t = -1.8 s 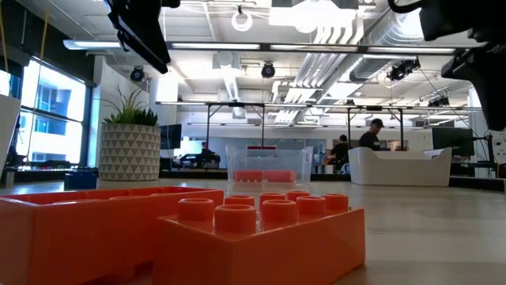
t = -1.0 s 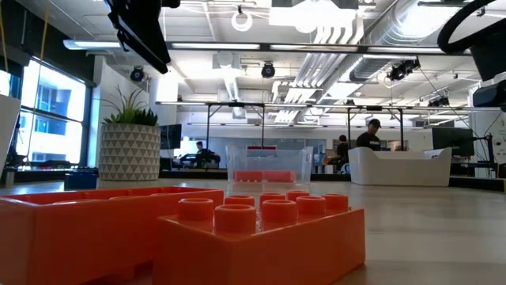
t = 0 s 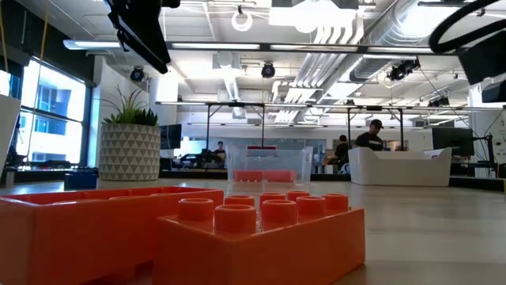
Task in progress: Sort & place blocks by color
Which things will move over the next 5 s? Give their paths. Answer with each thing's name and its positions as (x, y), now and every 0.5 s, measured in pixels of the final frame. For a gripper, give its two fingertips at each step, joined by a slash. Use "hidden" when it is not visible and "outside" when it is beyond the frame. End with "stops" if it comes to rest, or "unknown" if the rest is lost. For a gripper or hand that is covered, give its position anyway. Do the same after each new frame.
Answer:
blue toy brick: hidden hidden hidden hidden hidden (397, 117) (325, 65) (283, 26) (261, 6) (250, 0) hidden
robot's left gripper: (166, 72)/(168, 64) (166, 72)/(168, 64) (167, 72)/(169, 64) (167, 72)/(169, 64) (167, 72)/(169, 64) (181, 66)/(184, 56) (215, 43)/(217, 28) (225, 32)/(225, 14) (225, 37)/(227, 14) (235, 16)/outside (244, 1)/outside
robot's right gripper: outside outside outside outside outside (396, 123)/(402, 128) (308, 49)/(315, 58) (274, 6)/(280, 16) outside outside outside

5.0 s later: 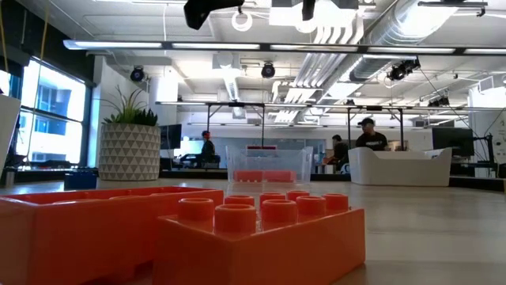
robot's left gripper: (244, 1)/outside outside outside (254, 0)/outside (170, 44)/(167, 28) outside outside outside outside outside (116, 94)/(108, 88)
robot's right gripper: outside outside outside outside outside outside/(259, 15) outside/(258, 19) (251, 9)/(260, 29) (252, 24)/(262, 44) (275, 79)/(291, 97) (321, 112)/(345, 127)

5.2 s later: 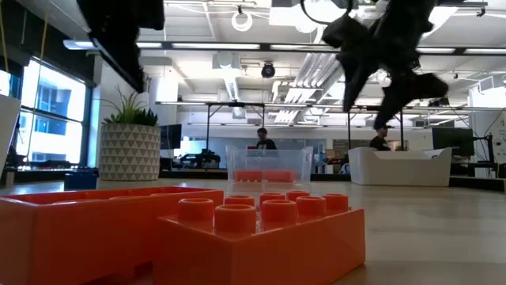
yellow toy brick: hidden hidden hidden hidden hidden hidden (468, 133) (398, 108) (384, 113) (388, 127) hidden
robot's left gripper: (141, 92)/(140, 86) (185, 75)/(186, 67) (197, 70)/(200, 61) (198, 69)/(200, 61) (199, 68)/(202, 59) (199, 68)/(202, 59) (198, 68)/(203, 56) (171, 85)/(177, 71) (160, 82)/(164, 66) (151, 76)/(159, 55) (125, 84)/(133, 68)
robot's right gripper: (346, 112)/(374, 128) (466, 92)/(504, 115) outside outside outside outside (428, 130)/(441, 131) (380, 106)/(390, 105) (370, 113)/(379, 111) (373, 128)/(387, 124) (346, 127)/(363, 128)

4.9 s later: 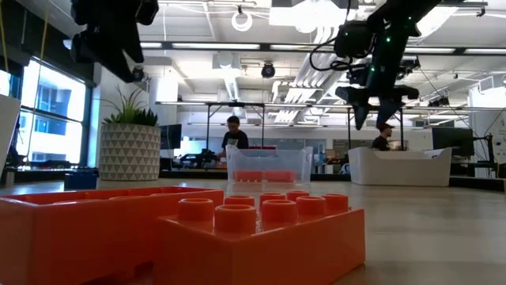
red toy brick: (259, 243) (259, 243) (259, 243) (259, 243) (259, 243) (259, 243) (259, 243) (259, 243) (259, 243) (247, 235) (240, 209)
red toy brick: (101, 235) (101, 235) (101, 235) (101, 235) (101, 235) (101, 235) (101, 235) (101, 235) (101, 235) (95, 234) (91, 232)
robot's left gripper: (132, 81)/(141, 64) (112, 88)/(119, 75) (117, 88)/(123, 77) (113, 89)/(123, 76) (103, 97)/(119, 85) (103, 98)/(119, 87) (106, 98)/(122, 87) (106, 100)/(122, 90) (104, 112)/(119, 106) stops
robot's right gripper: (357, 130)/(375, 128) (299, 93)/(312, 105) (268, 4)/(273, 35) outside outside outside (350, 43)/(255, 80) (359, 214)/(258, 196) (336, 211)/(258, 198) (321, 225)/(263, 216) (306, 205)/(279, 208)

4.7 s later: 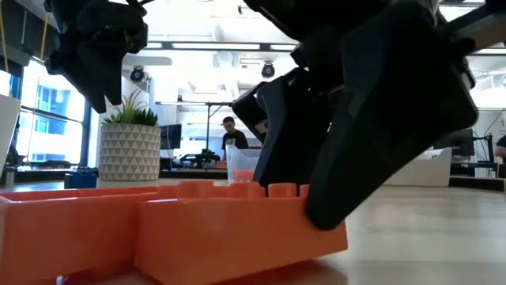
red toy brick: (239, 230) (241, 195) (243, 160) (248, 133) (267, 139) (286, 144) (286, 165) (286, 176) stops
robot's left gripper: (104, 112)/(117, 105) (109, 111)/(121, 105) (132, 104)/(139, 101) (143, 98)/(145, 100) (147, 95)/(146, 99) (149, 95)/(148, 101) (142, 103)/(141, 107) (120, 115)/(123, 117) (110, 124)/(120, 123) (86, 156)/(99, 156) (72, 179)/(86, 179)
robot's right gripper: (304, 215)/(268, 214) (306, 190)/(286, 191) (263, 160)/(265, 161) (248, 128)/(256, 129) (260, 118)/(268, 118) (282, 141)/(294, 143) (269, 135)/(284, 139) (250, 108)/(263, 112) (249, 65)/(259, 69) (253, 68)/(263, 71) (254, 68)/(263, 71)

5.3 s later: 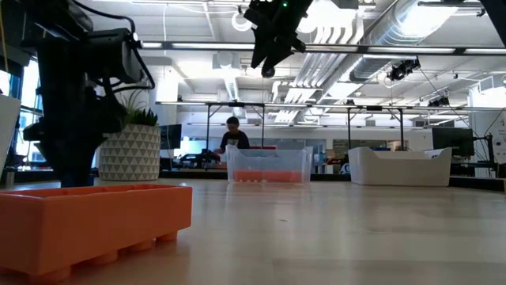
robot's left gripper: (68, 186)/(80, 188) (73, 184)/(78, 183) (14, 146)/(17, 135) outside outside outside outside (90, 79)/(87, 57) (125, 88)/(124, 73) (135, 93)/(134, 81) (134, 93)/(133, 80)
robot's right gripper: (254, 68)/(263, 71) (254, 68)/(263, 71) (257, 71)/(265, 73) (258, 71)/(265, 73) (258, 71)/(265, 73) (259, 72)/(266, 74) (298, 83)/(306, 85) (323, 78)/(330, 78) (375, 110)/(382, 105) (454, 123)/(469, 114) (471, 132)/(503, 126)

